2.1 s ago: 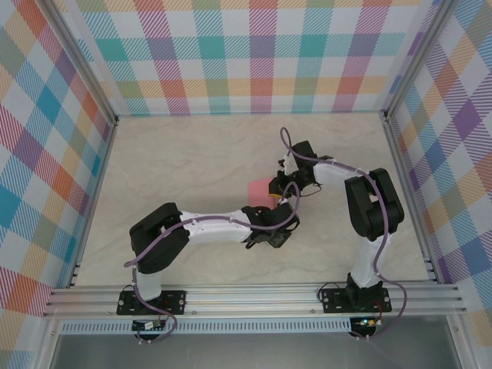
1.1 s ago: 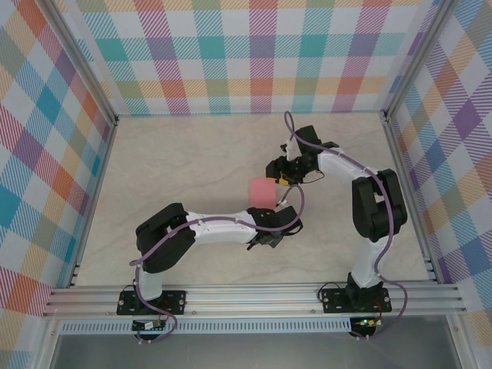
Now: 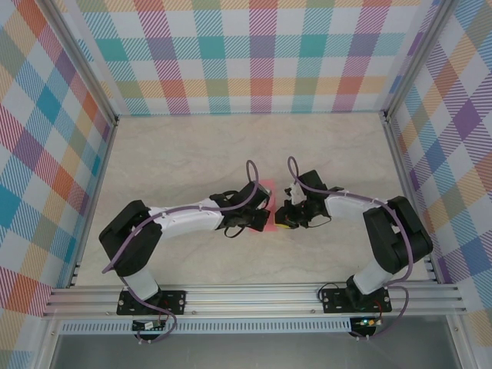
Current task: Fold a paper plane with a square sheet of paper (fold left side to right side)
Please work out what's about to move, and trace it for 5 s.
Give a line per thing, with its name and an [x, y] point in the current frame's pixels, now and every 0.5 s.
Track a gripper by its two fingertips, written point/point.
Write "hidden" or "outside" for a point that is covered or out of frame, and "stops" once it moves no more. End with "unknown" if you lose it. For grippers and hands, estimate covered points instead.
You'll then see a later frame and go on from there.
robot's left gripper: [262, 218]/[262, 218] [256, 215]/[256, 215] [252, 214]/[252, 214] stops
robot's right gripper: [274, 223]/[275, 223] [275, 227]/[277, 228] [276, 227]/[277, 228] [276, 227]/[277, 228] [276, 228]/[277, 228] [276, 228]/[277, 228] [276, 228]/[277, 228] [276, 228]/[277, 228] [275, 227]/[277, 228] [267, 207]/[268, 207] [258, 206]/[259, 207]

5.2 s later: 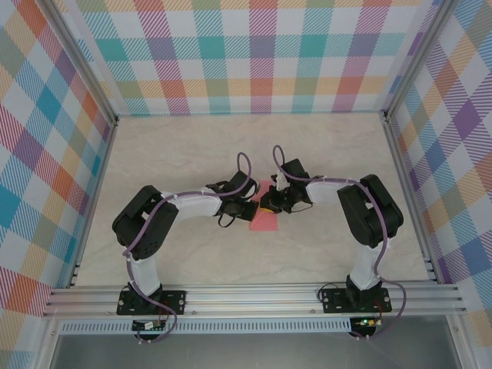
robot's left gripper: [252, 212]/[252, 212] [252, 212]/[253, 213] [245, 207]/[254, 210] [256, 219]/[263, 220] [257, 223]/[263, 224] [255, 224]/[261, 225] stops
robot's right gripper: [259, 208]/[260, 208] [262, 211]/[263, 211] [263, 211]/[264, 212] [263, 211]/[264, 212] [263, 211]/[264, 211] [263, 211]/[265, 212] [264, 205]/[265, 205] [259, 215]/[259, 215] [260, 216]/[260, 216] [268, 209]/[269, 209] [279, 196]/[280, 197]

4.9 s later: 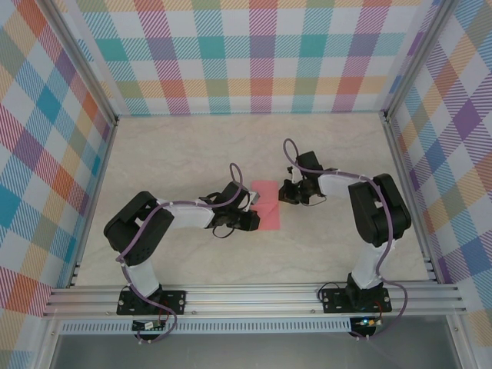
robot's right gripper: [279, 199]/[280, 199] [266, 206]/[266, 206] [267, 209]/[268, 209] [268, 209]/[268, 209] [268, 209]/[268, 209] [268, 209]/[269, 209] [268, 209]/[269, 209] [268, 209]/[269, 209] [265, 210]/[265, 210] [259, 221]/[260, 221] [261, 220]/[262, 220]

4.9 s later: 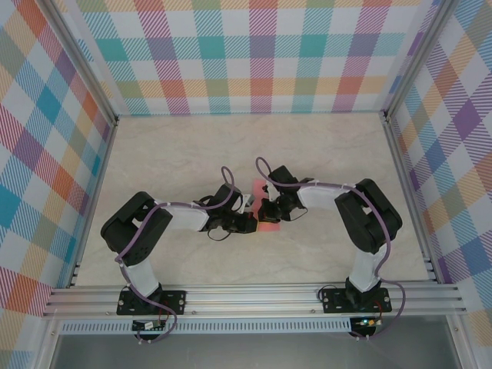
pink paper sheet: [266, 204] [266, 204] [265, 205] [265, 205] [265, 205] [266, 184] [266, 163] [261, 145] [246, 145] [241, 149] [235, 165]
robot's left gripper: [256, 227]/[256, 227] [256, 227]/[256, 227] [255, 227]/[257, 227] [245, 209]/[256, 210] [251, 209]/[257, 209] [253, 207]/[255, 207] [238, 200]/[249, 199] [220, 171]/[235, 173] [236, 164]/[242, 168] [241, 167]/[242, 167] [238, 185]/[238, 185]
robot's right gripper: [261, 220]/[261, 220] [272, 211]/[272, 211] [289, 200]/[291, 200] [280, 200]/[290, 204] [276, 202]/[285, 207] [269, 204]/[277, 209] [267, 199]/[267, 199] [269, 145]/[269, 145] [249, 152]/[249, 152] [250, 153]/[250, 153] [274, 156]/[293, 156]

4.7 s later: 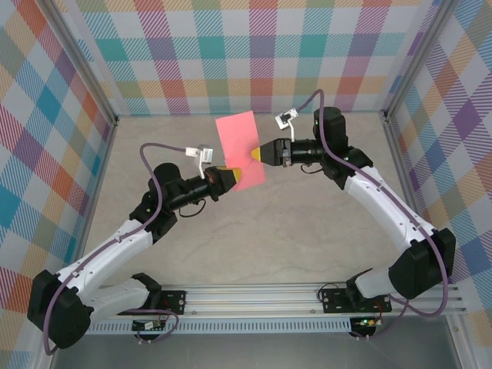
pink paper sheet: [241, 151] [231, 175] [230, 187] [237, 201] [245, 213] [252, 209] stops
robot's left gripper: [240, 171]/[241, 171] [231, 194]/[231, 194] [228, 201]/[228, 201] [239, 217]/[239, 217] [249, 226]/[251, 226] [257, 214]/[272, 214] [223, 206]/[238, 199] [228, 207]/[241, 199] [231, 214]/[242, 206] [239, 211]/[246, 206] [239, 212]/[246, 207]
robot's right gripper: [253, 154]/[256, 153] [297, 166]/[325, 167] [316, 178]/[346, 180] [321, 183]/[353, 185] [325, 184]/[357, 187] [312, 189]/[342, 191] [264, 187]/[282, 189] [245, 184]/[261, 188] stops

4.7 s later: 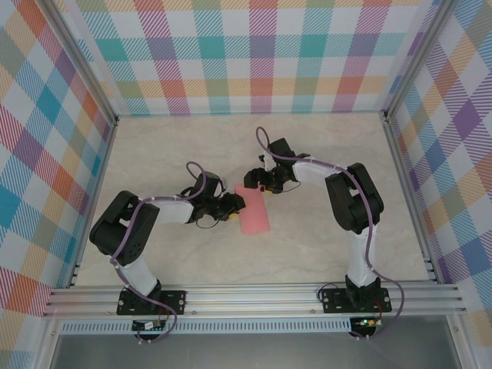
robot's left gripper: [240, 211]/[246, 207] [240, 213]/[247, 208] [242, 213]/[244, 212] [243, 212]/[243, 212] [244, 211]/[244, 211] [244, 212]/[244, 212] [241, 214]/[243, 213] [227, 208]/[236, 202] [248, 193]/[252, 190] [254, 196]/[258, 193] [255, 196]/[258, 194]
robot's right gripper: [246, 187]/[261, 190] [246, 187]/[261, 190] [246, 186]/[262, 190] [259, 205]/[278, 201] [245, 248]/[260, 229] [240, 237]/[251, 221] [246, 231]/[246, 231] [247, 234]/[247, 234] [249, 230]/[249, 230] [248, 226]/[248, 226] [254, 219]/[255, 219]

